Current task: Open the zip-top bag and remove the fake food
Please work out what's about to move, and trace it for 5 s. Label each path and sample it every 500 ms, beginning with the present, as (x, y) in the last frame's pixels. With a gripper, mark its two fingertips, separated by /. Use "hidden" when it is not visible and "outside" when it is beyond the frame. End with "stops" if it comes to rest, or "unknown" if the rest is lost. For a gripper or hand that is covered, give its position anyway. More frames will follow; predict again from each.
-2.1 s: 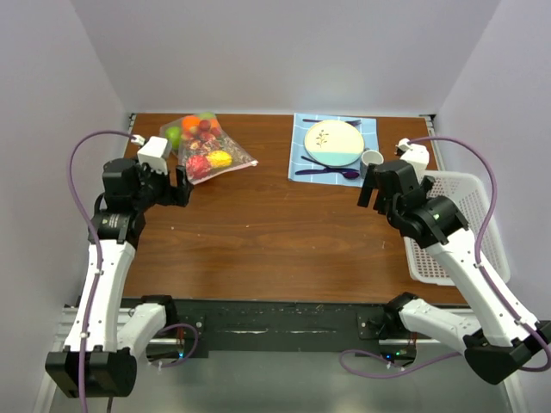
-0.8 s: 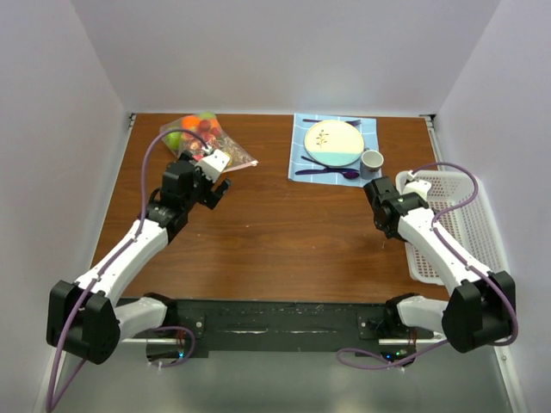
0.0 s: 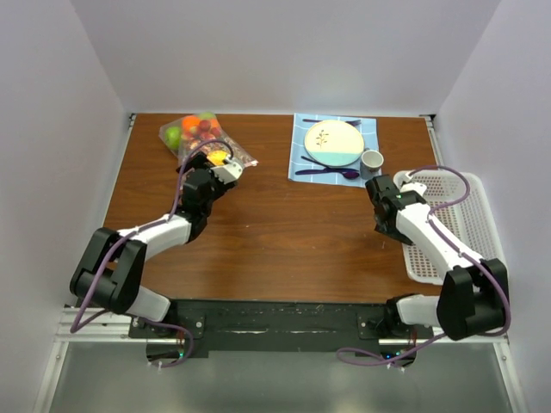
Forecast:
white plastic basket: (450, 227) (428, 237) (396, 235) (348, 232) (320, 225) (311, 223) (305, 220) (306, 218) (323, 223) (320, 223) (319, 223)
robot's left gripper: (191, 158)/(212, 176) (190, 154)/(207, 171) (189, 150)/(196, 156) (182, 146)/(204, 162) (194, 158)/(209, 176) (202, 160)/(203, 161) (197, 144)/(197, 144) (185, 151)/(199, 167) (192, 154)/(201, 171) (201, 168)/(201, 168) (185, 137)/(185, 137)
robot's right gripper: (391, 233)/(410, 240) (376, 237)/(380, 239) (345, 242)/(349, 243) (303, 242)/(307, 243) (269, 239)/(274, 239) (264, 241)/(269, 241) (257, 239)/(262, 239) (266, 236)/(272, 236) (262, 239)/(284, 240) (259, 233)/(276, 234) (258, 228)/(278, 228)

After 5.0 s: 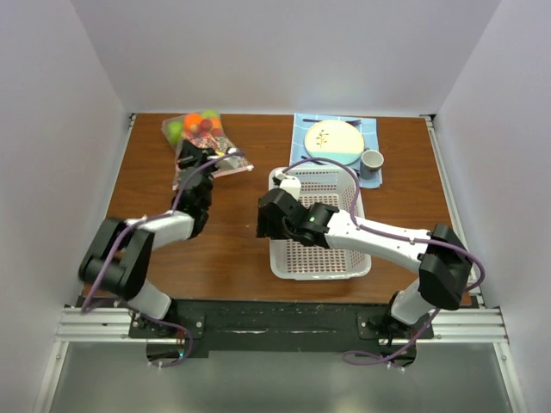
clear zip-top bag of fake fruit: (202, 148) (202, 148) (202, 148) (202, 148) (202, 148) (203, 146) (203, 141) (205, 169) (207, 200) (207, 212) (209, 213)
red fake apple: (191, 162) (191, 162) (191, 162) (191, 162) (191, 162) (191, 158) (192, 147) (188, 169) (190, 195) (191, 207) (191, 208)
yellow fake mango: (216, 160) (216, 160) (216, 160) (216, 160) (216, 160) (216, 158) (215, 153) (209, 179) (213, 210) (214, 223) (212, 225)
robot's left gripper: (187, 140)/(187, 140) (171, 146)/(189, 165) (159, 155)/(178, 173) (159, 170)/(176, 188) (165, 175)/(175, 194) (169, 168)/(169, 168) (167, 150)/(167, 150) (163, 143)/(163, 143) (169, 169)/(169, 169) (169, 182)/(169, 182) (169, 182)/(169, 182)
robot's right gripper: (258, 228)/(278, 229) (264, 212)/(290, 211) (263, 194)/(293, 194) (255, 196)/(285, 194) (255, 196)/(285, 194) (256, 196)/(284, 194) (260, 196)/(283, 194) (257, 192)/(283, 182) (229, 208)/(244, 185) (222, 203)/(225, 195) (231, 208)/(231, 208)

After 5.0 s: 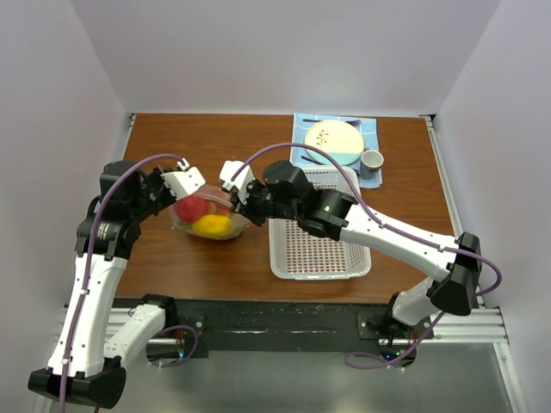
clear zip-top bag of fake fruit: (209, 213) (221, 223) (220, 226) (214, 230) (205, 237) (207, 238) (207, 241) (207, 238) (223, 245) (217, 244) (217, 244)
red fake apple: (191, 208) (201, 215) (201, 214) (199, 223) (190, 235) (188, 238) (189, 242) (189, 240) (199, 241) stops
yellow fake mango: (212, 225) (224, 233) (218, 235) (228, 232) (220, 244) (220, 245) (221, 248) (222, 245) (222, 254) stops
robot's left gripper: (167, 180)/(171, 184) (183, 158)/(201, 195) (211, 179)/(218, 214) (223, 198)/(223, 199) (216, 211)/(216, 211) (213, 211)/(213, 211) (212, 212)/(212, 212) (212, 212)/(212, 212) (214, 182)/(221, 222) (228, 185)/(231, 204) (236, 191)/(237, 208)
robot's right gripper: (231, 208)/(231, 208) (228, 202)/(228, 202) (223, 204)/(223, 204) (223, 206)/(229, 193) (259, 195)/(278, 164) (250, 223)/(257, 194) (238, 223)/(241, 199) (234, 214)/(235, 204) (230, 210)/(231, 210) stops

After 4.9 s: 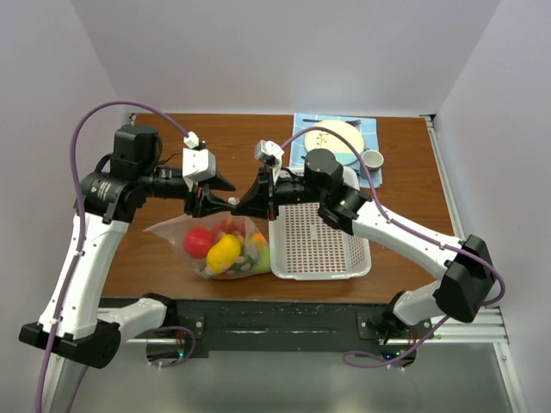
clear zip-top bag of fake fruit: (217, 244) (217, 244) (217, 244) (216, 245) (216, 237) (217, 223) (213, 213) (210, 206) (216, 212) (221, 218) (222, 222)
red fake apple: (198, 242) (198, 242) (199, 243) (197, 244) (197, 239) (198, 224) (194, 211) (191, 203) (199, 206) (203, 211) (204, 214)
yellow fake mango: (223, 254) (223, 254) (225, 254) (223, 256) (225, 248) (222, 235) (216, 224) (214, 219) (220, 226) (223, 233) (225, 235)
robot's left gripper: (236, 189)/(237, 206) (236, 193)/(237, 212) (238, 202)/(238, 206) (235, 206)/(235, 208) (226, 203)/(226, 205) (193, 189)/(194, 191) (162, 183)/(163, 184) (148, 178)/(149, 180) (175, 193)/(175, 195) (185, 204)/(186, 206) (185, 204)/(186, 206)
robot's right gripper: (231, 211)/(231, 211) (231, 211)/(231, 211) (231, 212)/(231, 212) (230, 212)/(230, 212) (234, 203)/(234, 203) (239, 188)/(239, 188) (238, 182)/(238, 182) (239, 182)/(239, 182) (246, 206)/(254, 196) (254, 209)/(266, 196) (234, 217)/(234, 217)

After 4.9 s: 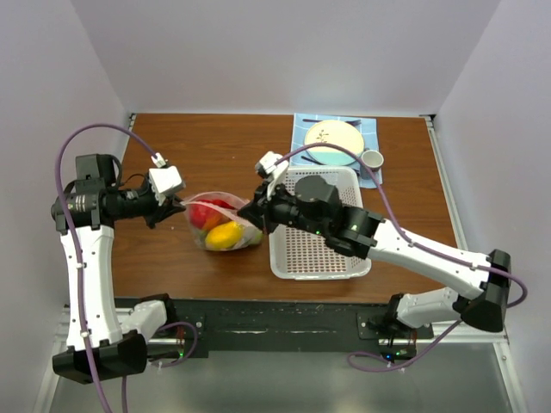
clear zip-top bag of fake fruit: (222, 221) (224, 226) (227, 232) (229, 245) (233, 268) (233, 270) (214, 253) (202, 242) (202, 242) (202, 242) (198, 244)
red fake apple: (203, 213) (207, 221) (213, 232) (218, 247) (234, 291) (233, 298) (221, 278) (215, 266) (216, 266) (214, 266) (209, 271)
yellow fake mango: (224, 235) (231, 237) (238, 243) (242, 256) (254, 281) (254, 286) (240, 263) (231, 248) (229, 249) stops
robot's left gripper: (185, 204)/(186, 206) (187, 208)/(188, 210) (195, 212)/(201, 231) (181, 173)/(197, 197) (200, 210)/(214, 227) (226, 237)/(230, 250) (182, 228)/(182, 228) (170, 230)/(170, 230) stops
robot's right gripper: (238, 212)/(238, 212) (234, 210)/(234, 210) (229, 207)/(229, 207) (233, 228)/(233, 228) (249, 279)/(254, 273) (247, 300)/(259, 287) (236, 298)/(256, 278) (230, 280)/(244, 264) (239, 253)/(239, 253) (229, 263)/(240, 251) (206, 289)/(223, 262)

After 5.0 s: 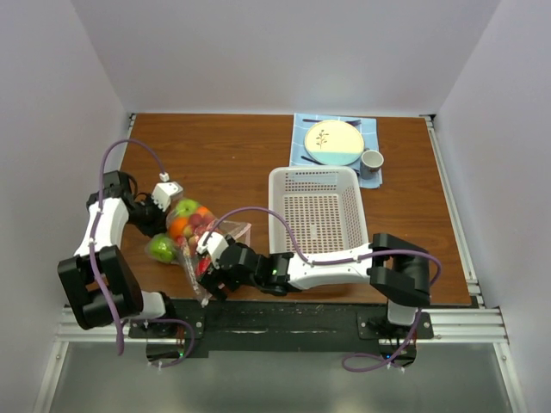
red fake apple: (209, 270) (210, 276) (229, 262) (286, 227) (304, 226) (300, 236) (299, 247) stops
yellow fake mango: (225, 249) (228, 249) (215, 255) (222, 251) (226, 250) (226, 250) (226, 250) (222, 249) (213, 253) (209, 257) (203, 264)
robot's right gripper: (208, 289)/(225, 262) (204, 290)/(221, 265) (221, 276)/(235, 257) (272, 212)/(295, 205) (292, 213)/(322, 207) (264, 232)/(264, 232) (230, 265)/(231, 263) (223, 258)/(237, 241) (212, 262)/(227, 235) (206, 267)/(218, 239) (204, 287)/(214, 258)

